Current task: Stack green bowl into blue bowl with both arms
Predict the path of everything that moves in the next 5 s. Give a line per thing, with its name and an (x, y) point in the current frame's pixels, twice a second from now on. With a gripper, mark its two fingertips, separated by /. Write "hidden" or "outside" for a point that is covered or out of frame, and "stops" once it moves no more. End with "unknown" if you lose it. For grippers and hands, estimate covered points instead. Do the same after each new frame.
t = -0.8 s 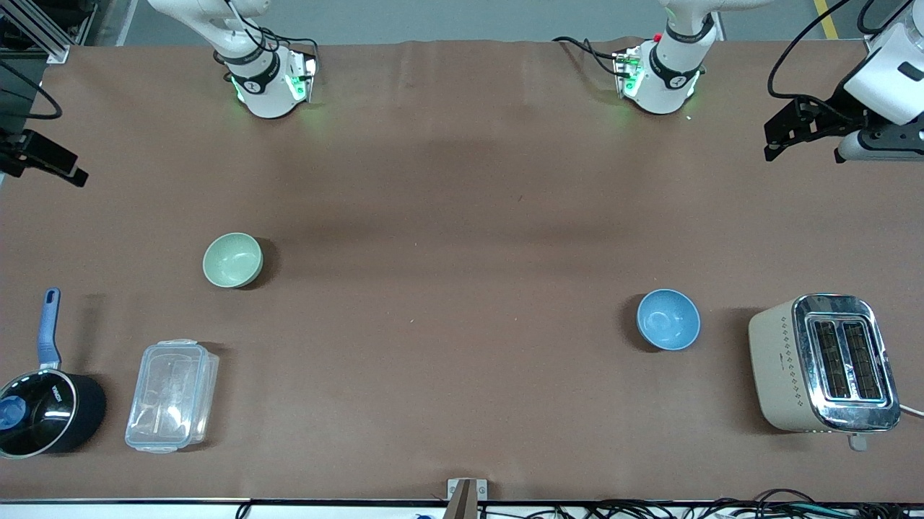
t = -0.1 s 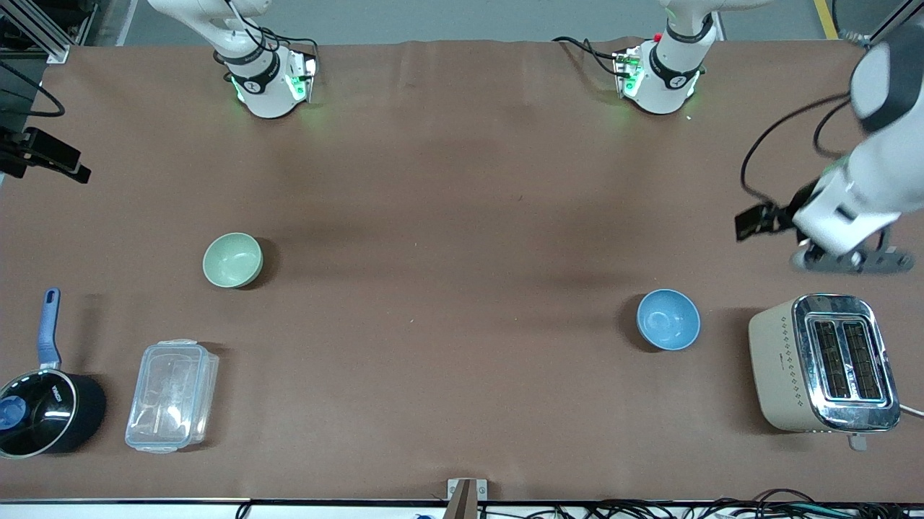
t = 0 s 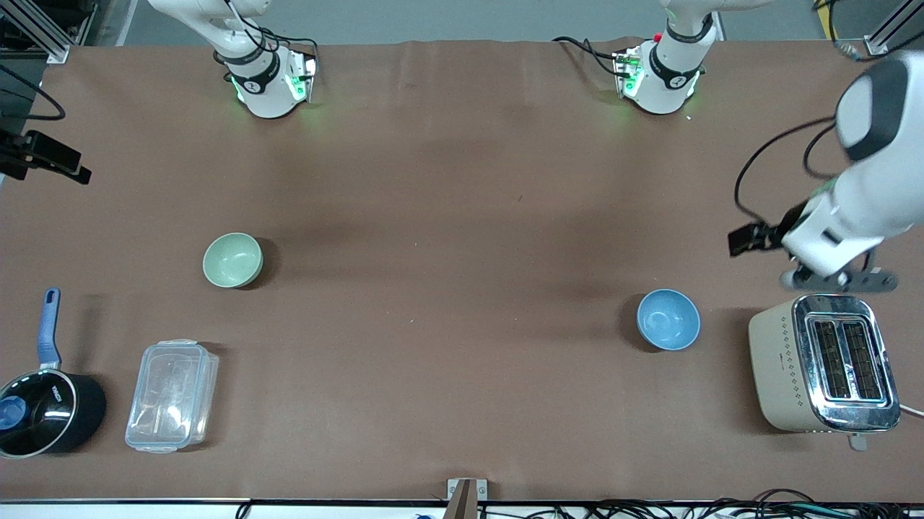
green bowl: (232, 259) (232, 259) (233, 260) (237, 260) (232, 261) (209, 266) (235, 269) (281, 272) (388, 266) (424, 268) (453, 270)
blue bowl: (668, 319) (668, 319) (666, 319) (657, 320) (624, 316) (515, 286) (455, 273) stops
robot's left gripper: (734, 252)/(788, 253) (704, 315)/(748, 315) (681, 307)/(711, 307) (684, 311)/(692, 311) (653, 323)/(656, 323) (542, 283)/(544, 283) (479, 268)/(481, 268) (469, 279)/(488, 274) (568, 307)/(611, 292) (727, 257)/(784, 254) (775, 214)/(838, 212)
robot's right gripper: (28, 175)/(87, 179) (107, 239)/(152, 241) (177, 250)/(213, 252) (202, 263)/(221, 264) (213, 259)/(215, 259) (179, 263)/(182, 264) (207, 265)/(210, 266) (247, 269)/(250, 270) (369, 260)/(372, 261) (414, 255)/(417, 256) (426, 261)/(428, 262)

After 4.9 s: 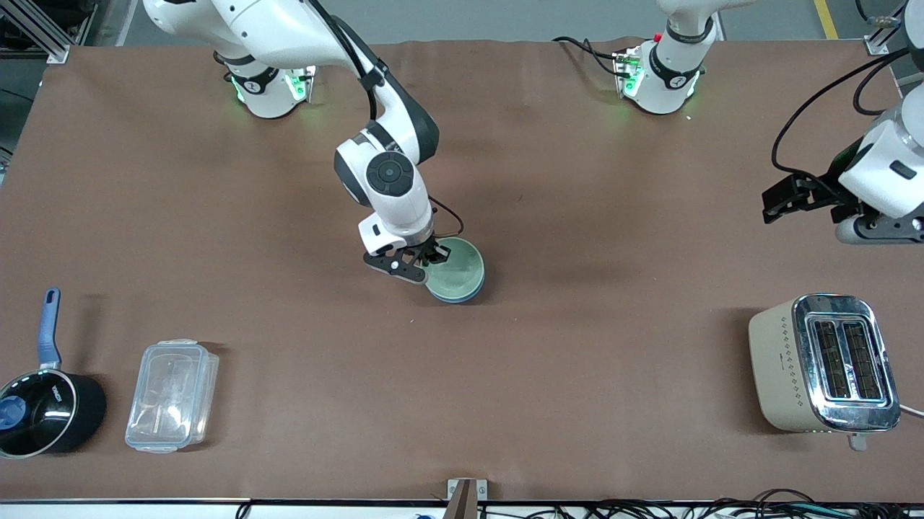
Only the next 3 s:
robot's left gripper: (769, 218)/(832, 217) (787, 175)/(854, 176) (786, 156)/(850, 156) (782, 153)/(846, 154) (783, 154)/(848, 155) (780, 155)/(845, 156) (774, 163)/(838, 164)
robot's right gripper: (424, 261)/(426, 261) (428, 262)/(431, 264) (417, 263)/(434, 269) (277, 249)/(322, 262) (87, 200)/(142, 209) outside/(36, 167) outside/(56, 180)

